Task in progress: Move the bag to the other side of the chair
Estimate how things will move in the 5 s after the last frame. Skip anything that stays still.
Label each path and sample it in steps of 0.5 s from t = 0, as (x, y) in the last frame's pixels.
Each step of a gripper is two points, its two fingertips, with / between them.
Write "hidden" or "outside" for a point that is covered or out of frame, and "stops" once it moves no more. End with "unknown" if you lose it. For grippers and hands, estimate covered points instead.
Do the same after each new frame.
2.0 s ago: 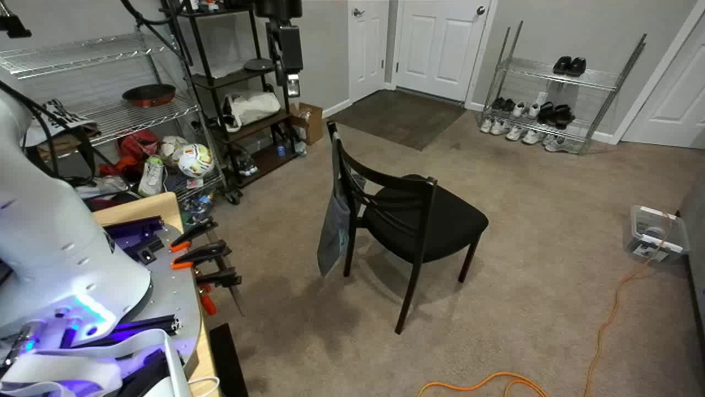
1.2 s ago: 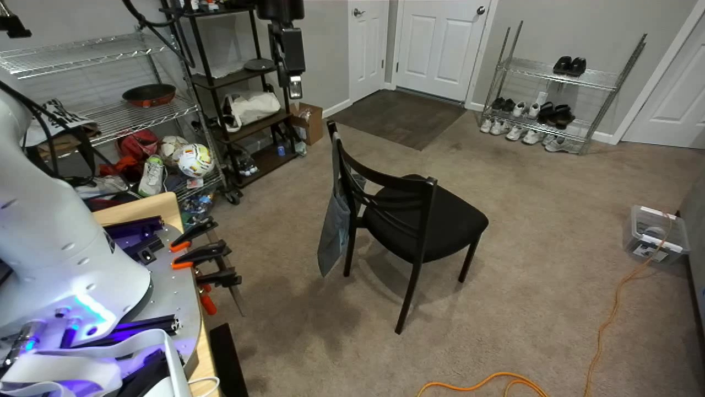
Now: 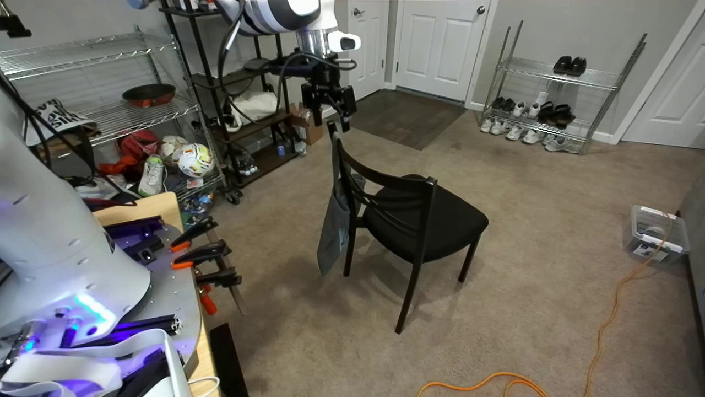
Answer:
gripper: (345, 131)/(320, 126) (346, 132)/(321, 127) (350, 132)/(322, 131) (355, 133)/(323, 138) (355, 129)/(325, 139) (360, 119)/(336, 135) (362, 113)/(341, 131) (361, 133)/(338, 150) (353, 147)/(332, 164) (347, 142)/(329, 159) (353, 133)/(335, 150)

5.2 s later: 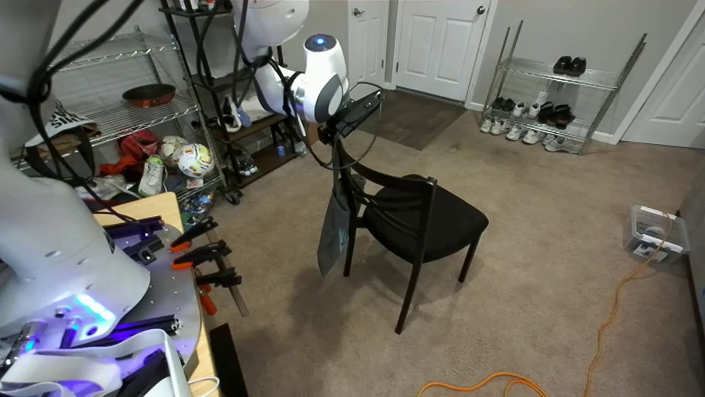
gripper: (352, 128)/(332, 144) (343, 126)/(321, 137) (343, 127)/(321, 139) (343, 130)/(321, 140) (345, 129)/(323, 140) (345, 125)/(322, 135) (345, 131)/(322, 140) (341, 137)/(325, 143) (338, 138)/(334, 139) (338, 137)/(334, 139) (334, 115)/(332, 116)

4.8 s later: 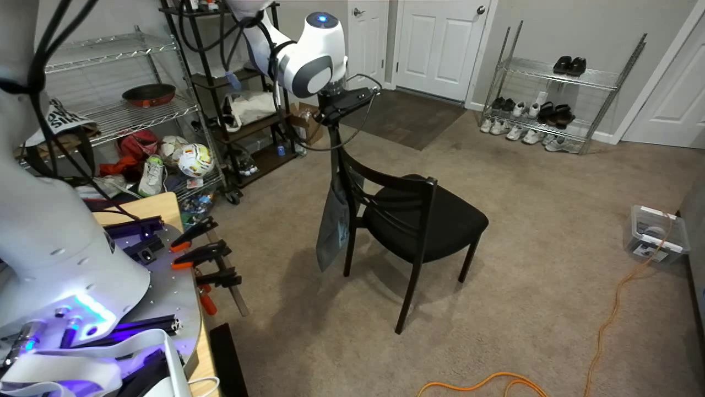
gray tote bag with blue print: (336, 211) (331, 200) (332, 200) (325, 193) (319, 186) (317, 200) (315, 217) (324, 232) (335, 245) (347, 261) (366, 300)
gripper: (336, 128)/(333, 129) (333, 104)/(330, 106) (332, 106)/(330, 107) (328, 99)/(326, 100) (313, 104)/(311, 105) (301, 120)/(299, 121) (304, 134)/(302, 136) (319, 144)/(317, 146) (335, 155)/(332, 156) (350, 168)/(347, 170) (371, 188)/(367, 190)

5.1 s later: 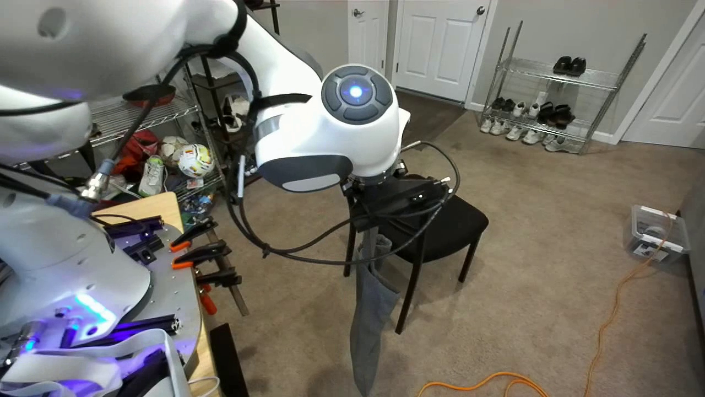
gray tote bag with blue print: (371, 311) (378, 288) (368, 291) (378, 298) (402, 304) (420, 297) (423, 274) (426, 256) (430, 254) stops
gripper: (377, 190)/(373, 192) (389, 191)/(385, 192) (389, 191)/(385, 192) (401, 200)/(397, 201) (430, 208)/(425, 209) (460, 185)/(455, 186) (466, 167)/(462, 168) (449, 150)/(446, 152) (438, 141)/(435, 143) (450, 146)/(446, 148) (459, 150)/(455, 152)

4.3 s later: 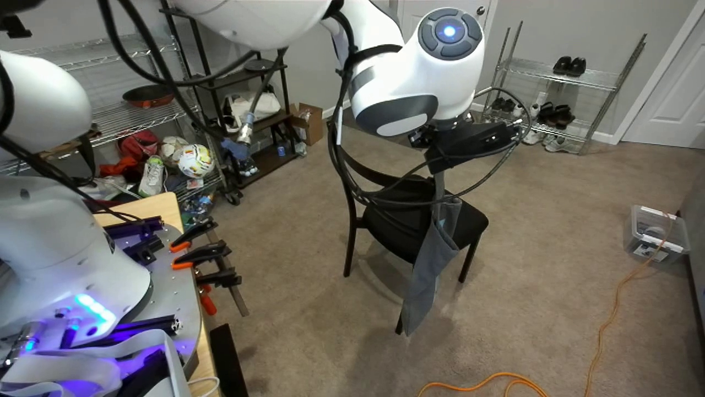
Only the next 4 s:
gray tote bag with blue print: (433, 254) (430, 250) (428, 247) (423, 244) (412, 243) (406, 249) (409, 259) (410, 264) (410, 267)
gripper: (441, 144)/(437, 145) (460, 150)/(455, 152) (455, 148)/(451, 149) (435, 139)/(431, 141) (413, 141)/(410, 143) (409, 160)/(406, 162) (406, 178)/(403, 179) (406, 179)/(403, 180) (413, 178)/(398, 183)

